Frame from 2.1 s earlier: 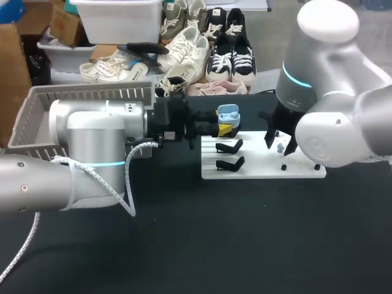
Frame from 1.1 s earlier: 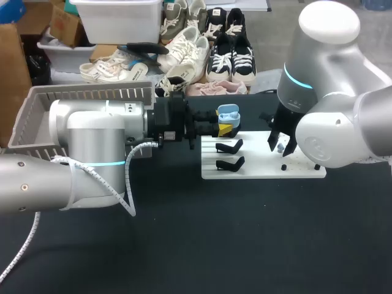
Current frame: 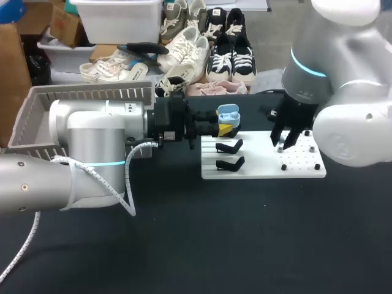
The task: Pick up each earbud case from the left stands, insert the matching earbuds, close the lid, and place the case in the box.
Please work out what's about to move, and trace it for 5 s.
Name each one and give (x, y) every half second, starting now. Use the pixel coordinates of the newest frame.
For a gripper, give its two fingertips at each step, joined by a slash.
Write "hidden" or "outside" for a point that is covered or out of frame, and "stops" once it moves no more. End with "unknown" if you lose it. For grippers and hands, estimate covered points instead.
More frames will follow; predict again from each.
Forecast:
light blue earbud: (281, 141) (279, 129) hidden hidden hidden hidden hidden hidden hidden hidden hidden
robot's right gripper: (278, 145)/(284, 147) (273, 134)/(279, 134) (267, 105)/(272, 102) (251, 105)/(255, 103) (237, 113)/(241, 110) (229, 115)/(233, 113) stops

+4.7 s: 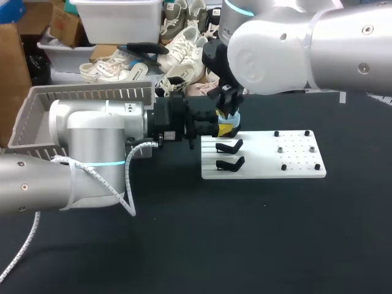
robot's right gripper: (225, 116)/(229, 114) (226, 116)/(230, 114) (225, 117)/(230, 115) (226, 117)/(230, 114) (226, 118)/(230, 115) (226, 118)/(230, 115) (225, 118)/(230, 116) (225, 118)/(230, 116) (225, 117)/(231, 114) (227, 111)/(233, 107) (235, 91)/(243, 88)

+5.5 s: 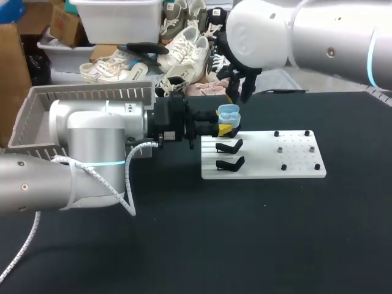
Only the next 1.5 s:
light blue earbud case: (229, 117) (229, 118) (220, 107) (206, 90)
robot's left gripper: (229, 118)/(231, 126) (229, 119)/(231, 126) (229, 118)/(230, 126) (173, 71)/(176, 80)
robot's right gripper: (234, 104)/(242, 101) (236, 106)/(245, 104) (248, 89)/(258, 86) (292, 114)/(306, 114)

